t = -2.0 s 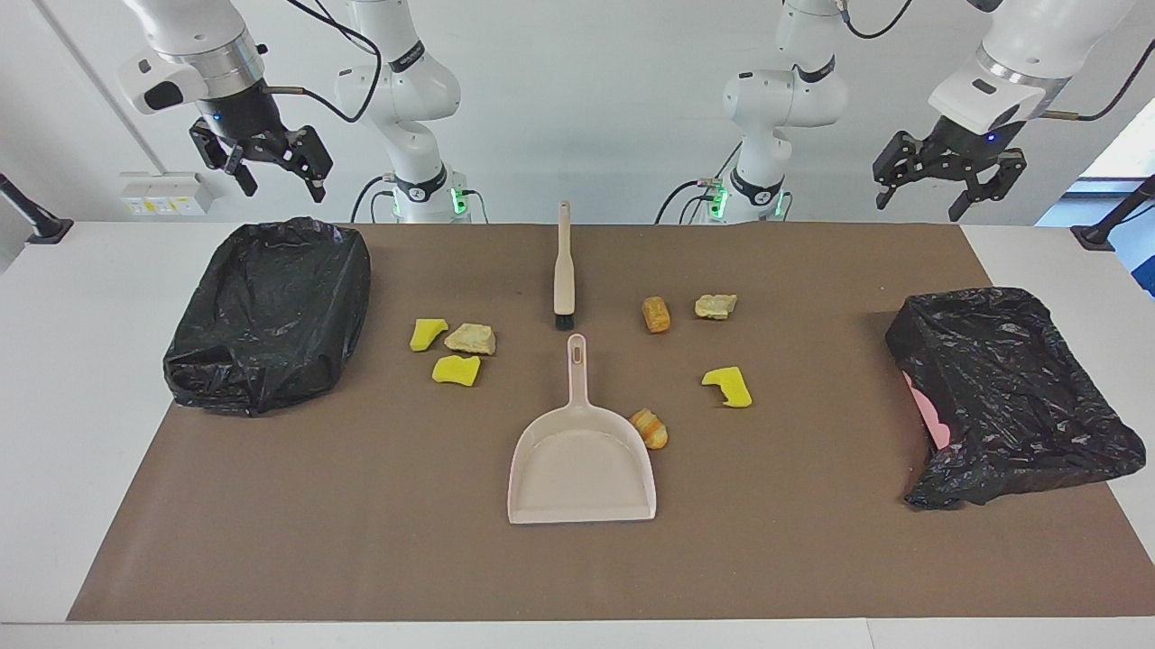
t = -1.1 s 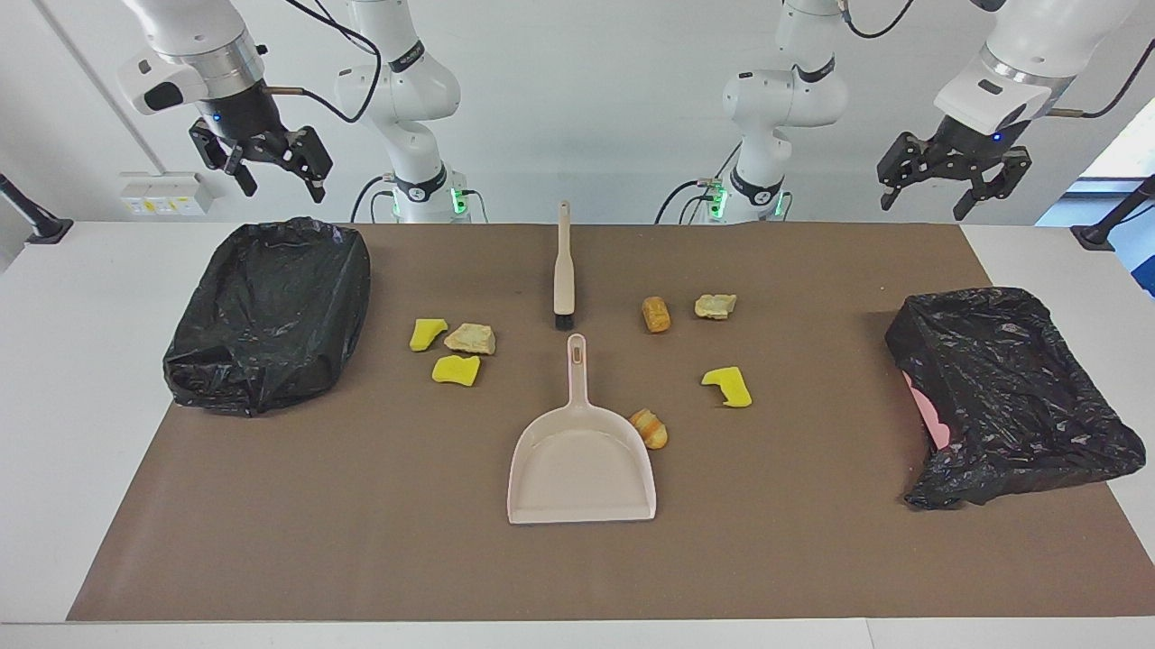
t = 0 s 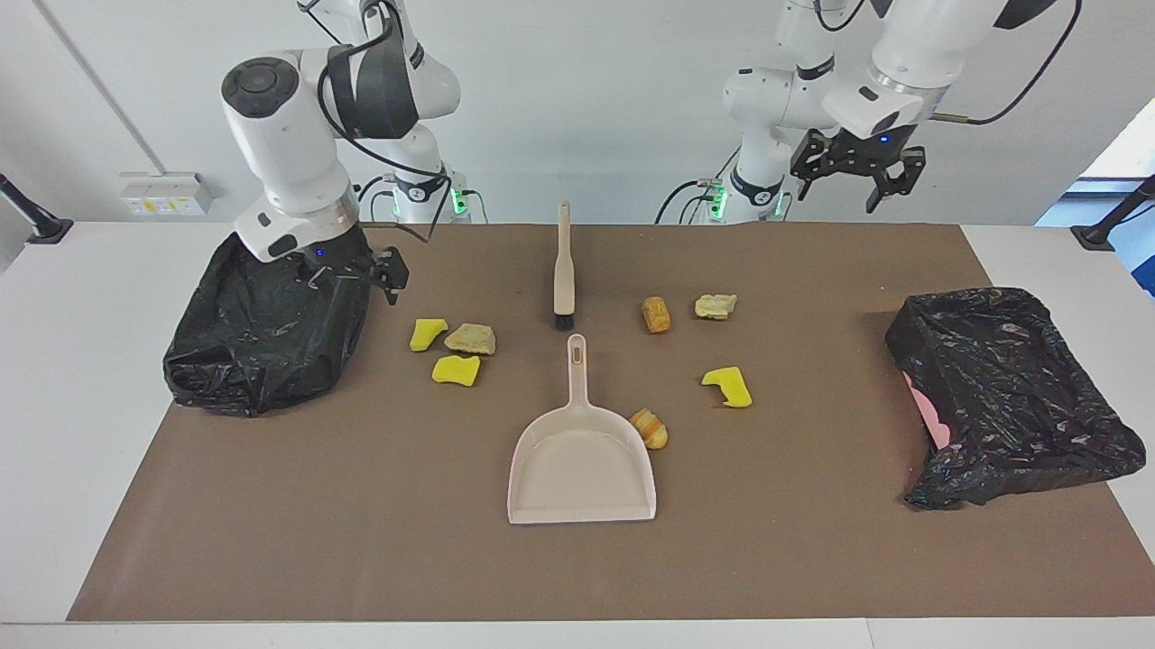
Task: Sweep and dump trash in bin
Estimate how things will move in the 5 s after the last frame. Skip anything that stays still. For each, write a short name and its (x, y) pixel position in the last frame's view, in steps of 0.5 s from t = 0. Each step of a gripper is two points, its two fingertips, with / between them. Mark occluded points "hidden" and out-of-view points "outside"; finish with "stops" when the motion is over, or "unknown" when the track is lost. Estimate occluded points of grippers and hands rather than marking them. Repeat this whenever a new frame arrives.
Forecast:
beige dustpan: (581, 454) (581, 454) (581, 454) (581, 454) (587, 454) (590, 454) (576, 453) (551, 436) (532, 392) (544, 349) (569, 335)
beige hand brush: (565, 270) (565, 270) (565, 270) hidden hidden hidden (579, 272) (587, 272) (645, 294) (722, 323) (755, 340)
striped croissant piece: (648, 427) (648, 427) (648, 427) (648, 427) (649, 427) (658, 414) (680, 383) (688, 371) stops
robot's left gripper: (774, 193)/(835, 203) (659, 193)/(712, 199) (600, 188)/(646, 195) (546, 225)/(587, 227) (543, 244)/(584, 244) (548, 244)/(580, 244) (568, 245)/(580, 246) (595, 245)/(607, 246) (649, 269)/(661, 267) (717, 293)/(730, 289) (762, 320)/(775, 318)
robot's right gripper: (343, 305)/(402, 308) (412, 345)/(468, 352) (508, 383)/(564, 385) (544, 383)/(597, 380) (547, 387)/(591, 379) (570, 380)/(588, 376) (544, 387)/(561, 379) (455, 368)/(468, 354) (431, 339)/(439, 323) (485, 317)/(491, 303) (500, 297)/(506, 284)

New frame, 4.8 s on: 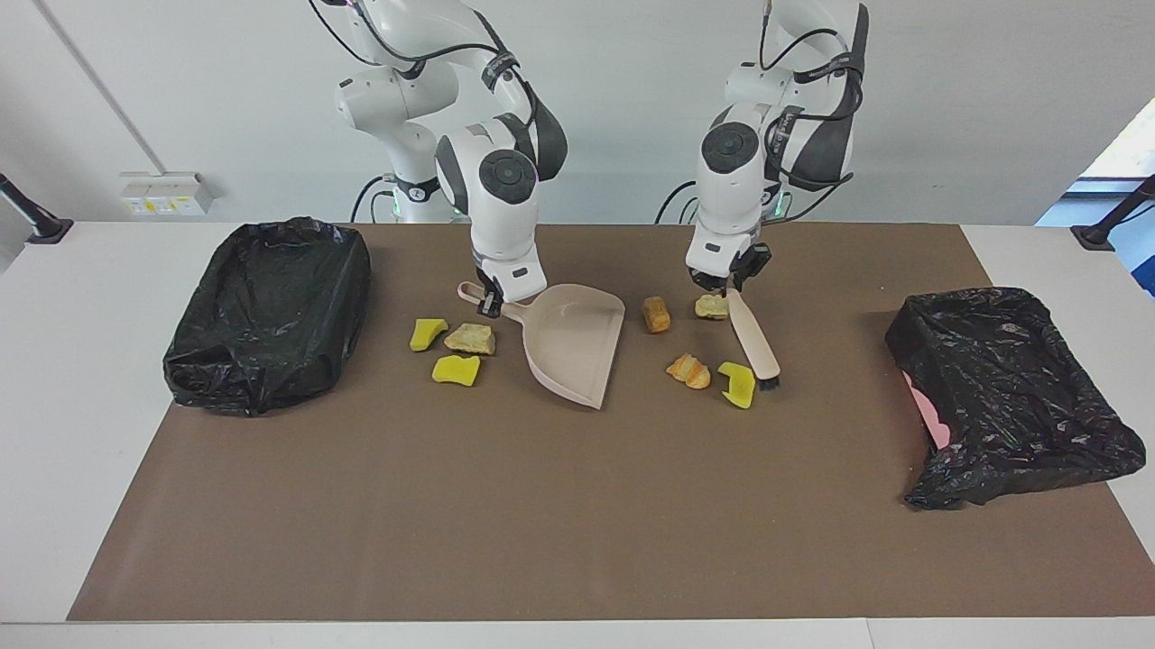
beige dustpan: (565, 339) (574, 331) (581, 324) (581, 323) (581, 319) (581, 316) (579, 305) (576, 305) stops
beige hand brush: (749, 330) (762, 352) (761, 363) (705, 338) (637, 304) (645, 294) (707, 272) (751, 276) (747, 281) (699, 291) (628, 297)
yellow L-shaped sponge scrap: (736, 382) (737, 382) (728, 378) (675, 355) (600, 312) (593, 295) (584, 280) (579, 281) stops
striped croissant piece: (688, 371) (688, 371) (684, 371) (646, 359) (567, 325) (577, 315) (575, 303) (572, 305) stops
brown bread roll: (657, 314) (657, 314) (657, 314) (651, 307) (630, 288) (622, 285) (612, 272) stops
small pale pastry piece: (715, 306) (715, 306) (715, 306) (715, 306) (715, 306) (715, 306) (715, 306) (715, 306) (715, 306) (677, 317) (613, 332)
robot's left gripper: (743, 306)/(756, 301) (780, 330)/(794, 329) (760, 329)/(773, 330) (699, 303)/(711, 306) (634, 263)/(644, 268) (640, 251)/(652, 254) (686, 233)/(698, 230) (721, 248)/(731, 242) (693, 273)/(702, 267) (635, 267)/(646, 264) (596, 262)/(608, 262)
robot's right gripper: (495, 305)/(501, 291) (503, 299)/(510, 287) (516, 296)/(523, 284) (516, 296)/(522, 284) (517, 295)/(522, 282) (516, 294)/(522, 282) (512, 298)/(513, 285) (509, 301)/(511, 287) (508, 301)/(509, 288) (506, 302)/(507, 289) (499, 304)/(501, 291)

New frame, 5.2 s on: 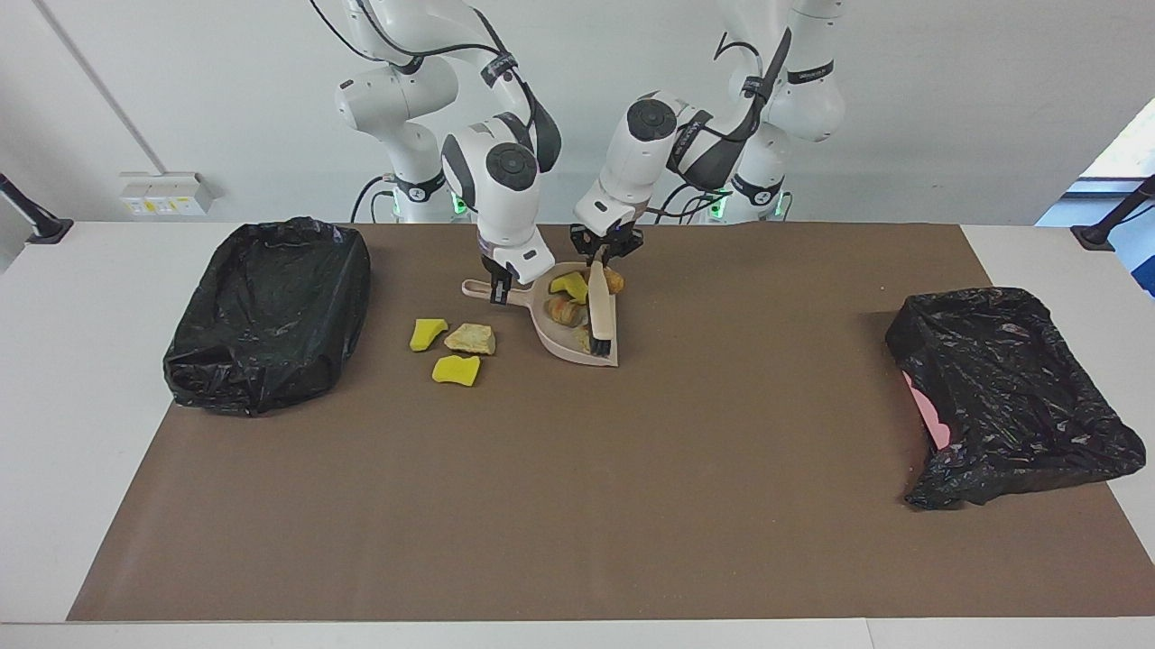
beige dustpan: (567, 312) (567, 312) (556, 319) (488, 323) (396, 292) (281, 272) (227, 257) (210, 249) (178, 224) (167, 208) (236, 228)
beige hand brush: (599, 297) (601, 290) (624, 246) (607, 236) (600, 233) (597, 239) stops
yellow L-shaped sponge scrap: (570, 287) (570, 287) (565, 294) (504, 296) (422, 265) (308, 246) (270, 239) (283, 242) (292, 240) (292, 240) hidden
striped croissant piece: (563, 310) (563, 310) (556, 317) (490, 319) (406, 290) (288, 270) (242, 255) (261, 257) (292, 261) (292, 261) hidden
brown bread roll: (605, 279) (605, 281) (598, 288) (540, 292) (462, 265) (348, 248) (315, 248) (311, 249) (314, 249) (314, 249) hidden
small pale pastry piece: (587, 337) (588, 339) (576, 350) (499, 357) (402, 326) (271, 306) (237, 293) (267, 294) (296, 296) (296, 296) hidden
robot's left gripper: (587, 264)/(599, 265) (605, 222)/(617, 223) (615, 208)/(627, 207) (588, 202)/(599, 201) (586, 213)/(597, 212) (577, 216)/(609, 214) (581, 237)/(624, 237) (612, 299)/(661, 298) (719, 276)/(779, 280) (817, 195)/(886, 199) (876, 207)/(945, 212)
robot's right gripper: (499, 304)/(501, 291) (498, 304)/(501, 291) (456, 307)/(462, 293) (369, 282)/(378, 267) (232, 247)/(246, 234) (146, 217)/(160, 204) (125, 214)/(137, 201) (111, 220)/(117, 204) (85, 198)/(89, 181) (114, 145)/(128, 132) (238, 171)/(256, 162)

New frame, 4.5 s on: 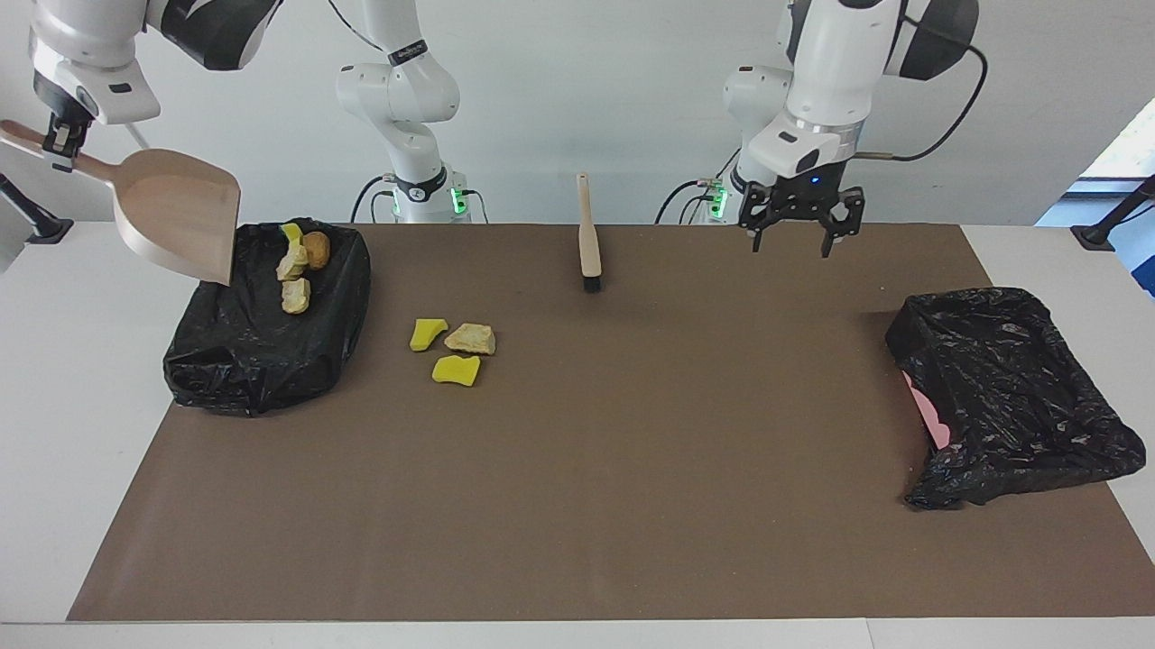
beige dustpan: (164, 207) (233, 227) (302, 247) (338, 262) (352, 285) (396, 316) (453, 342) (594, 430) (625, 449) stops
robot's left gripper: (814, 197)/(882, 201) (875, 206)/(944, 211) (898, 203)/(969, 211) stops
robot's right gripper: (108, 144)/(121, 131) (238, 171)/(256, 162) (238, 171)/(256, 162) (262, 179)/(281, 171) (316, 221)/(336, 215) (372, 236)/(392, 232) (518, 299)/(537, 298) (603, 364)/(621, 363) (594, 369)/(633, 367) (558, 273)/(611, 272) (573, 203)/(620, 200)

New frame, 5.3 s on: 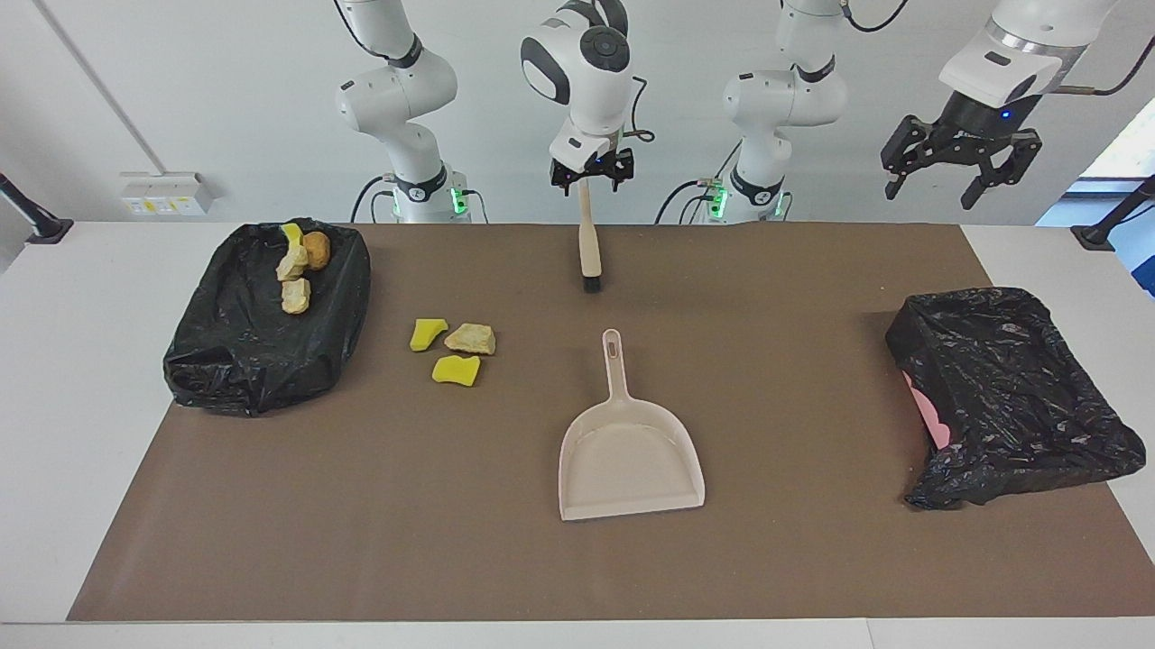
beige dustpan: (630, 451) (630, 451) (630, 451) (630, 451) (630, 451) (630, 451) (639, 449) (649, 430) (654, 395) (647, 384) (634, 360)
beige hand brush: (588, 238) (588, 238) (587, 237) (573, 233) (519, 250) (445, 282) (416, 310) (421, 315) (432, 296) (427, 288) (489, 296)
small yellow sponge scrap: (428, 332) (428, 332) (428, 332) (428, 332) (428, 332) (428, 332) (430, 331) (448, 326) (478, 319) (478, 319) (510, 321)
beige bread chunk: (471, 339) (471, 339) (471, 339) (471, 339) (471, 339) (471, 339) (471, 339) (482, 338) (502, 335) (502, 335) (525, 342)
wide yellow sponge scrap: (457, 370) (457, 370) (457, 370) (457, 370) (457, 370) (457, 370) (457, 370) (467, 369) (487, 368) stops
robot's left gripper: (874, 198)/(944, 208) (737, 262)/(799, 273) (627, 333)/(682, 339) (587, 357)/(638, 360) (585, 376)/(635, 374) (606, 385)/(630, 383) (635, 383)/(651, 384) (693, 345)/(707, 355) (704, 350)/(713, 364) (694, 339)/(699, 352) (683, 328)/(686, 341)
robot's right gripper: (563, 194)/(606, 191) (565, 208)/(604, 204) (575, 213)/(592, 211) (568, 208)/(579, 207) (485, 225)/(497, 226) (400, 268)/(414, 270) (396, 287)/(409, 286) (442, 281)/(454, 280) (411, 246)/(424, 247) (446, 259)/(458, 259) (514, 270)/(526, 268)

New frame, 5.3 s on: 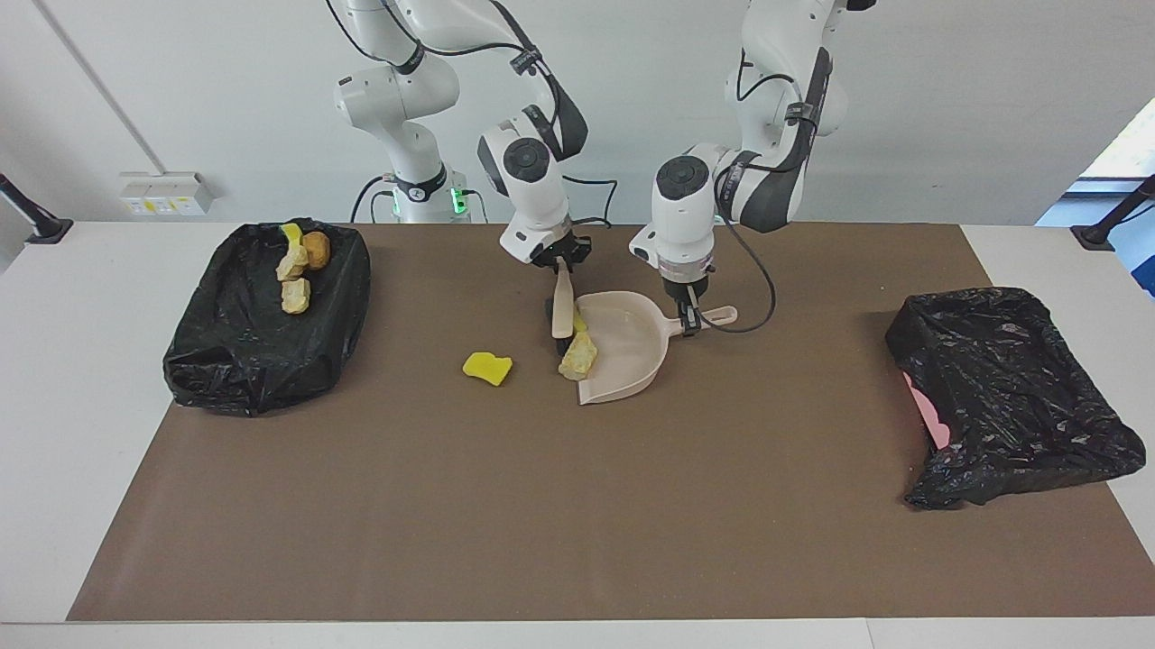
beige dustpan: (628, 343) (633, 337) (639, 341) (642, 346) (646, 346) (648, 346) (649, 347) (653, 350) (675, 359) (750, 359) (790, 359)
beige hand brush: (563, 297) (558, 280) (436, 352) (485, 341) (551, 321) (592, 300) (573, 273) (554, 234) (555, 235) (566, 239) (567, 242)
small yellow sponge scrap: (579, 324) (603, 314) (606, 315) (610, 321) (623, 321) (632, 318) (629, 318) (633, 320) (655, 328) (715, 326) (747, 326)
beige bread chunk: (577, 357) (581, 355) (583, 357) (588, 362) (617, 369) (639, 374) (638, 374) (640, 376) (668, 386) (749, 387) (794, 388)
wide yellow sponge scrap: (487, 368) (487, 368) (487, 368) (522, 361) (586, 350) (628, 341) (621, 341) (622, 343) (646, 353) (716, 355) (754, 357)
robot's left gripper: (687, 320)/(690, 333) (691, 321)/(694, 334) (695, 323)/(698, 335) (701, 319)/(707, 331) (700, 316)/(706, 328) (700, 316)/(706, 327) (700, 316)/(706, 328) (708, 319)/(714, 331) (767, 320)/(776, 332) (879, 304)/(895, 314) (978, 280)/(999, 288)
robot's right gripper: (566, 269)/(577, 268) (509, 235)/(522, 234) (419, 313)/(432, 312) (508, 297)/(520, 294) (587, 274)/(599, 270) (554, 241)/(566, 239) (541, 201)/(553, 201) (550, 201)/(562, 201) (558, 205)/(569, 206) (559, 214)/(570, 215) (557, 216)/(568, 216)

